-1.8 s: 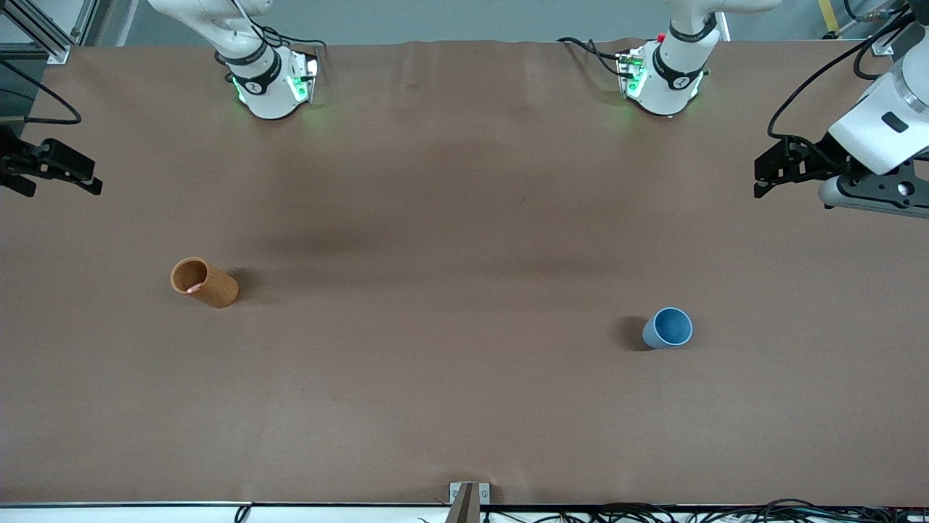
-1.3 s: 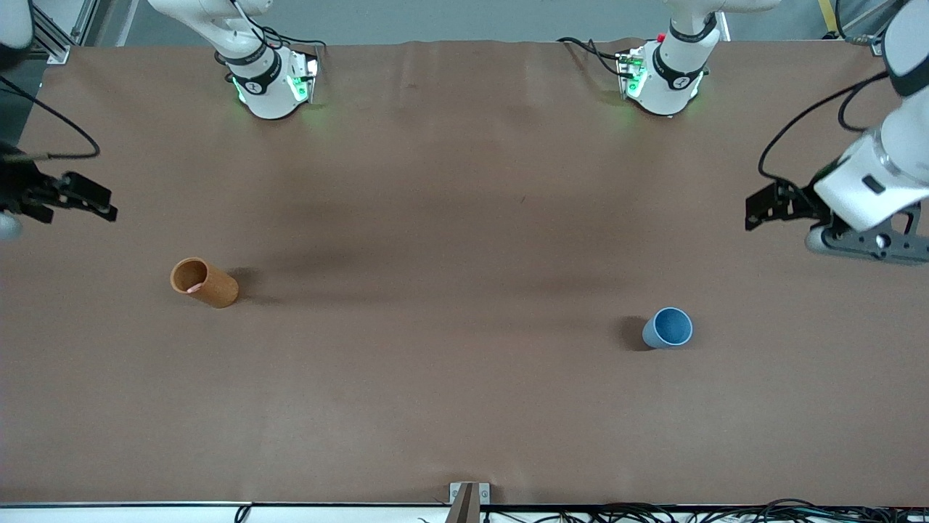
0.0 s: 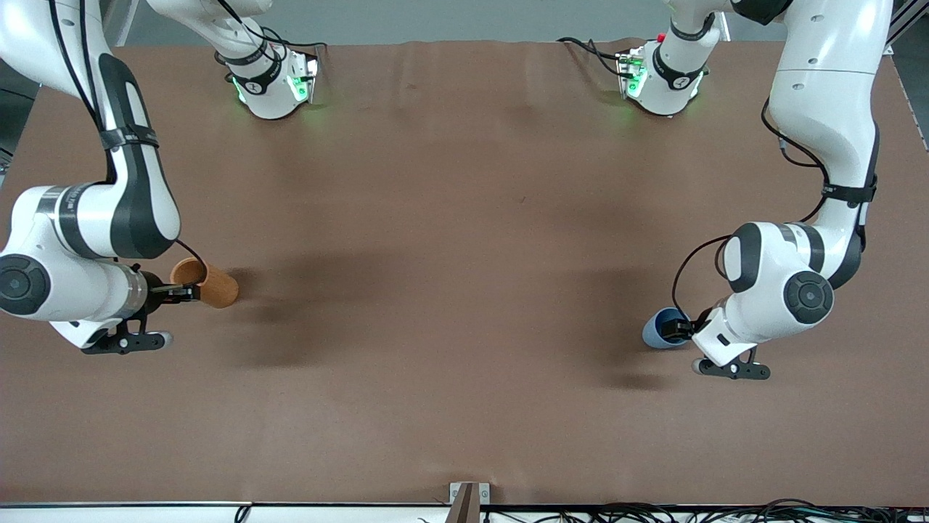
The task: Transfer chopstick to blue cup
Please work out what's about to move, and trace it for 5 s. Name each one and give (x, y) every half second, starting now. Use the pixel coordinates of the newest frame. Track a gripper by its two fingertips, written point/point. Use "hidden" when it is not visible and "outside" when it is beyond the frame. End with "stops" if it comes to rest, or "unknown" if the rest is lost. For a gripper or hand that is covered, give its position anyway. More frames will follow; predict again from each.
pink chopstick: (206, 288) (206, 288) (205, 287) (191, 279) (176, 270) (161, 261) (125, 235) (105, 220) (171, 225) (326, 237) (418, 241)
blue cup: (668, 328) (667, 329) (652, 339) (600, 318) (548, 297) (496, 276) stops
robot's left gripper: (666, 337)/(706, 340) (666, 340)/(682, 341) (662, 343)/(664, 343) (543, 300)/(546, 300) (516, 280)/(518, 279) (508, 276)/(510, 276) (500, 280)/(520, 275) (585, 284)/(633, 278) (692, 238)/(750, 245) (720, 214)/(781, 222) (727, 212)/(789, 222)
robot's right gripper: (165, 297)/(194, 295) (175, 298)/(189, 297) (174, 295)/(187, 295) (178, 293)/(183, 293) (169, 291)/(174, 290) (112, 255)/(118, 255) (66, 208)/(72, 208) (51, 199)/(57, 199) (105, 199)/(112, 199) (301, 214)/(307, 214) (441, 214)/(446, 214)

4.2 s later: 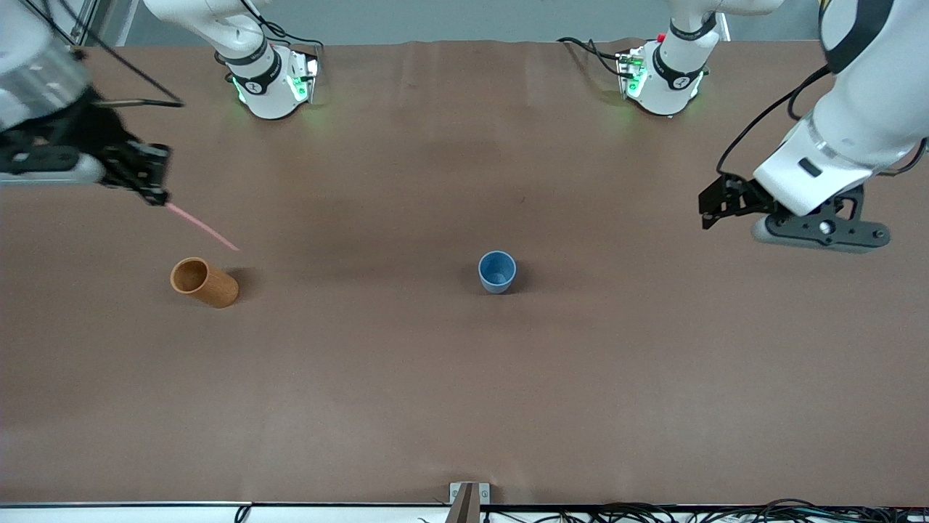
pink chopstick: (202, 227) (382, 241) (435, 241) (488, 241) (495, 245) (491, 249) stops
robot's left gripper: (705, 225)/(766, 233) (721, 213)/(781, 222) (730, 211)/(792, 221) (749, 204)/(810, 215) (751, 205)/(812, 215) (754, 206)/(816, 216) (755, 206)/(818, 216) stops
robot's right gripper: (154, 201)/(160, 201) (362, 212)/(367, 213) (462, 216)/(467, 217) (489, 210)/(494, 210) (495, 221)/(500, 221) (496, 224)/(502, 224) (465, 233)/(506, 237) (354, 236)/(409, 244) (217, 238)/(271, 250) (106, 213)/(161, 224) (24, 186)/(88, 193)

